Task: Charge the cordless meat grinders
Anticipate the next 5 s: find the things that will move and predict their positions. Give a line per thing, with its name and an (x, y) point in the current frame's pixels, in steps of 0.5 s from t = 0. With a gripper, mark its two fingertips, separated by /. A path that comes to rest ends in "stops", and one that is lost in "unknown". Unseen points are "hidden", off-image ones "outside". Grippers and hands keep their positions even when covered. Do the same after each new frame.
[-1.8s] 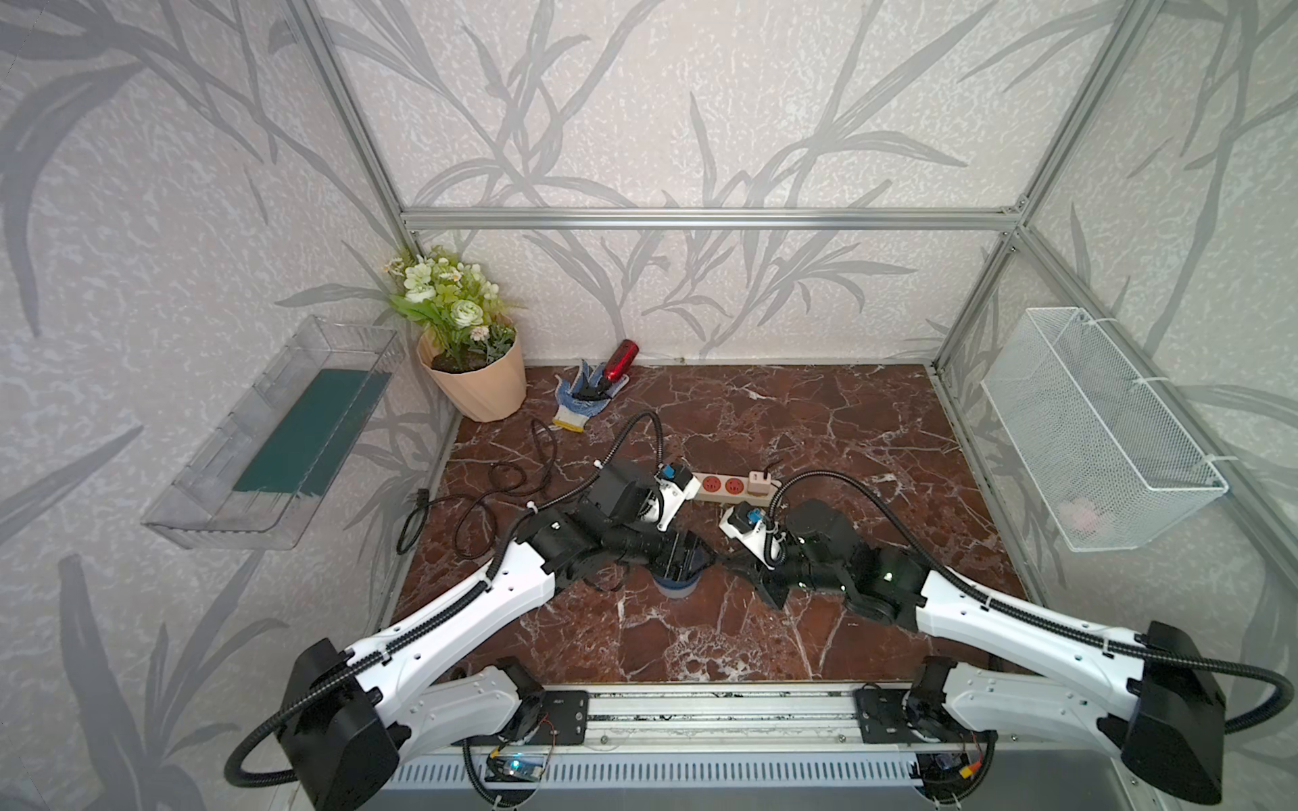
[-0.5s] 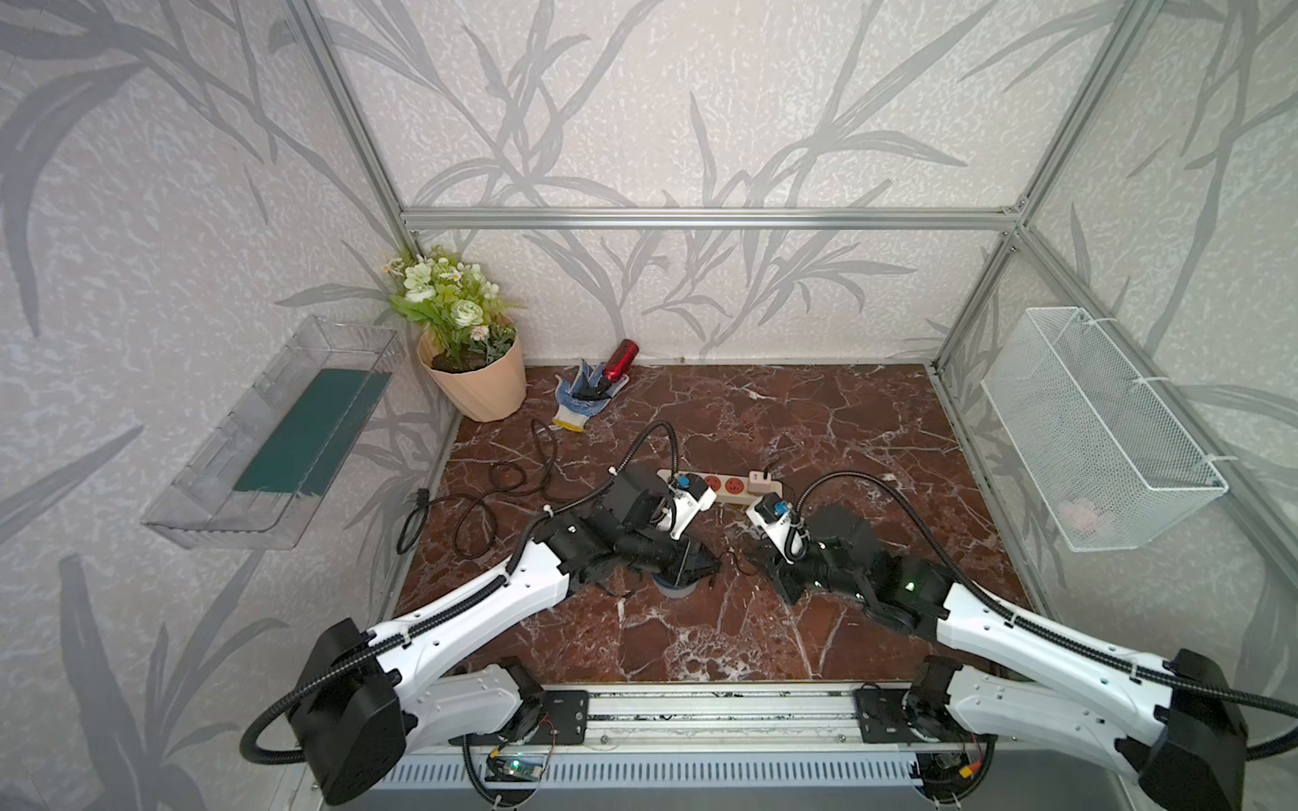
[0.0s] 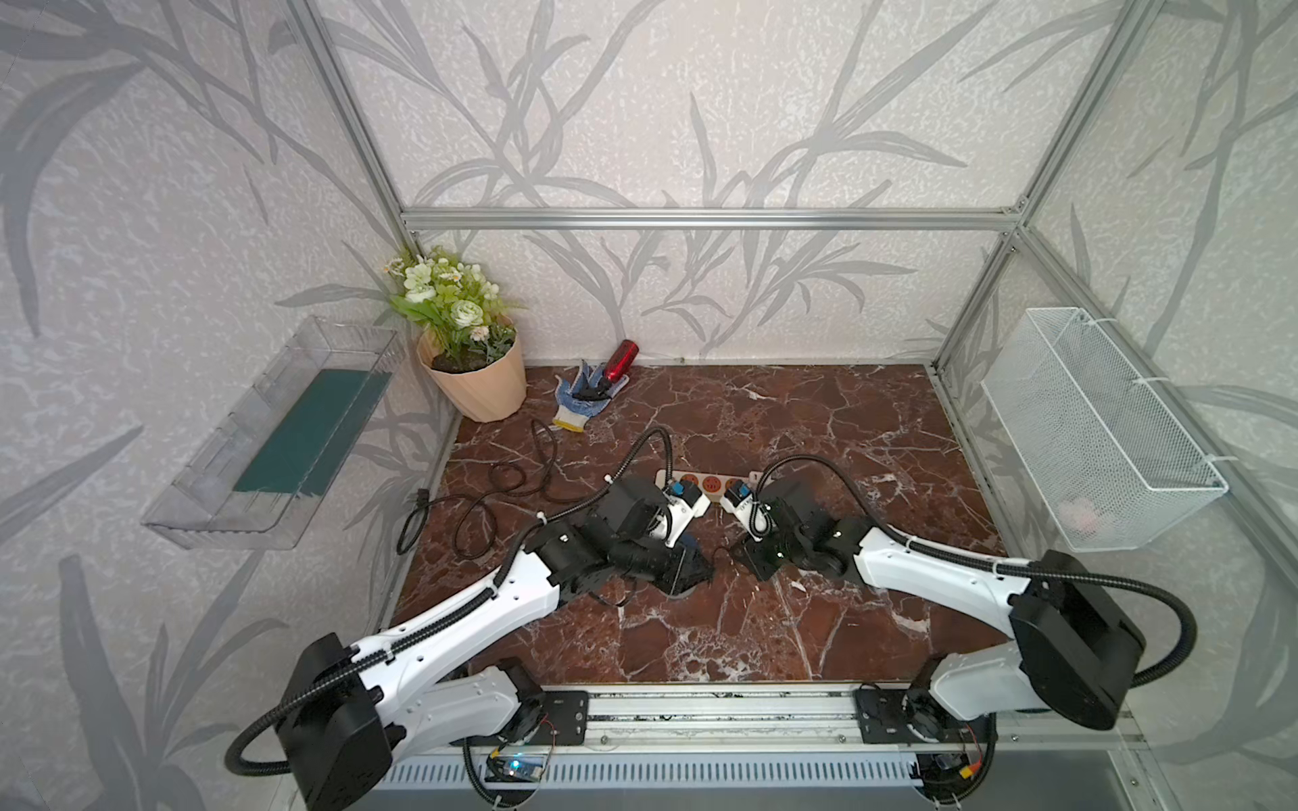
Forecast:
left gripper: (708, 582)/(714, 570) (702, 584)/(708, 572) (700, 568)/(705, 556) (699, 551)/(702, 541) (698, 535)/(701, 525) (702, 519)/(708, 507) (712, 520)/(718, 508) (720, 521)/(726, 509) (720, 522)/(726, 511) (717, 529)/(723, 518) (702, 548)/(705, 536)
right gripper: (730, 556)/(736, 547) (724, 558)/(730, 549) (737, 544)/(741, 535) (749, 531)/(753, 521) (760, 518)/(762, 508) (756, 511)/(759, 503) (754, 508)/(756, 499) (752, 505)/(755, 497) (750, 510)/(753, 501) (742, 524)/(747, 512) (729, 547)/(730, 528)

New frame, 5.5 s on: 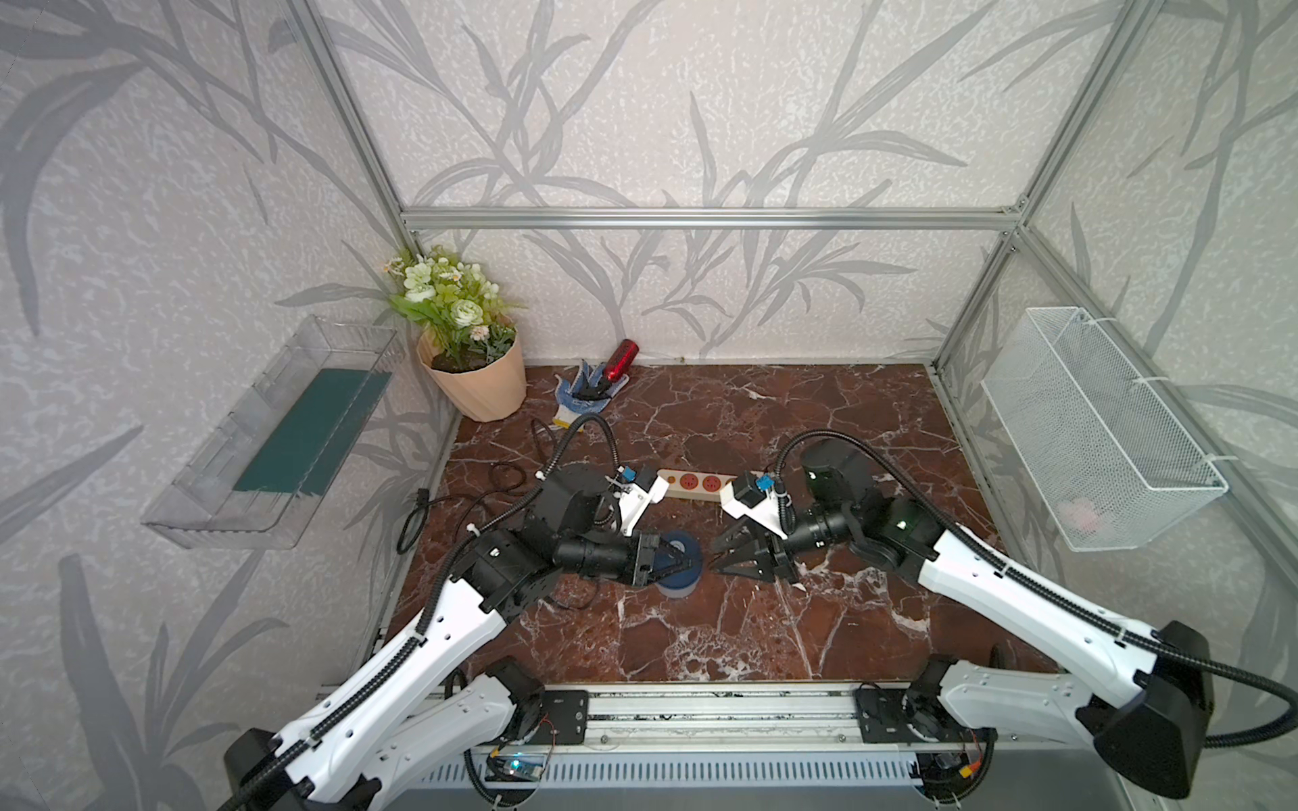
left gripper: (688, 568)/(688, 554) (691, 569)/(691, 555) (698, 565)/(696, 553) (700, 561)/(698, 549) (701, 557)/(699, 547) (696, 555)/(696, 543) (687, 554)/(688, 541) (666, 560)/(674, 544) (661, 584)/(685, 558) stops

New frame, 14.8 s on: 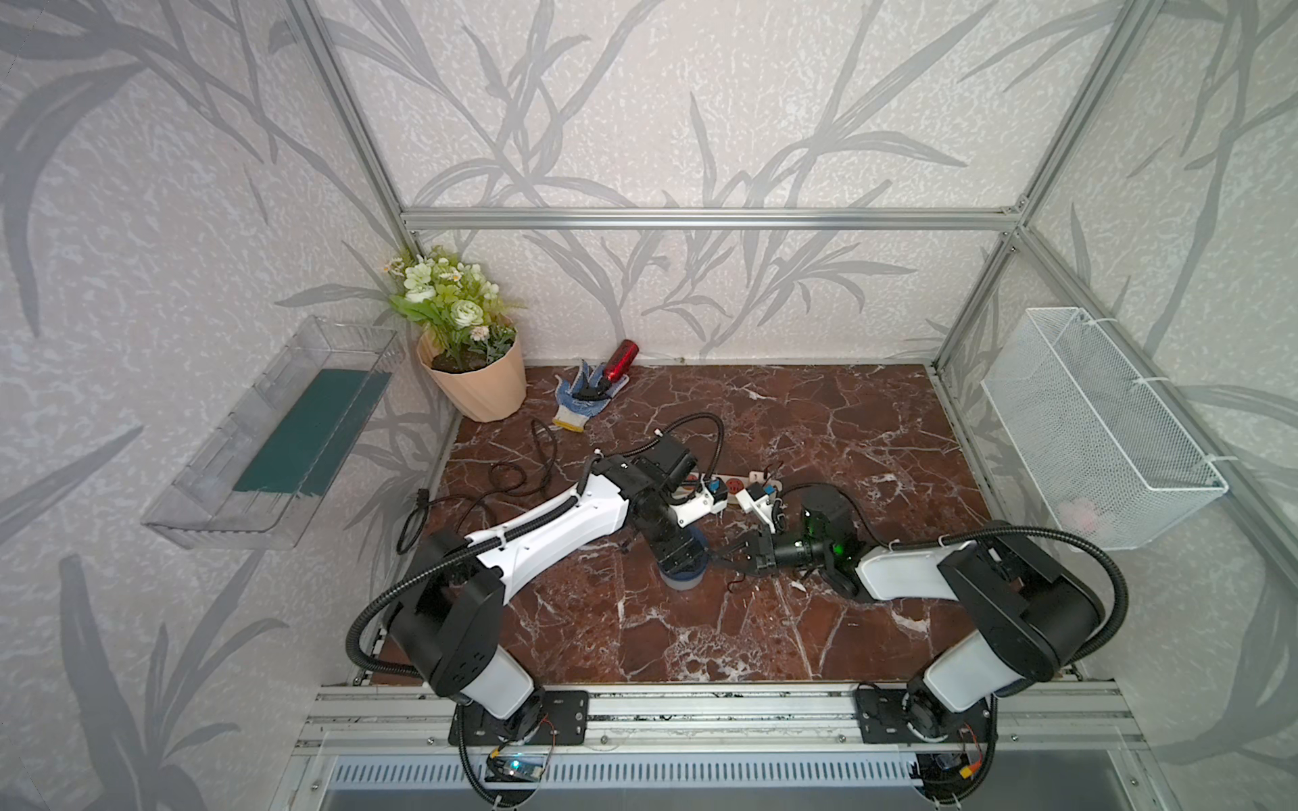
left gripper: (671, 572)/(702, 551) (671, 572)/(702, 551) (671, 572)/(702, 551) (670, 571)/(701, 550) (669, 570)/(700, 549) (669, 570)/(700, 549) (670, 570)/(700, 550) (671, 571)/(701, 553) (613, 542)/(650, 530) (539, 504)/(584, 500) (507, 477)/(558, 477)
right gripper: (714, 560)/(714, 554) (714, 558)/(714, 551) (714, 558)/(714, 551) (713, 557)/(713, 550) (712, 556)/(712, 549) (712, 556)/(712, 549) (711, 554)/(711, 547) (705, 543)/(705, 534) (755, 530)/(754, 515) (818, 516)/(816, 494) (840, 514)/(838, 489)

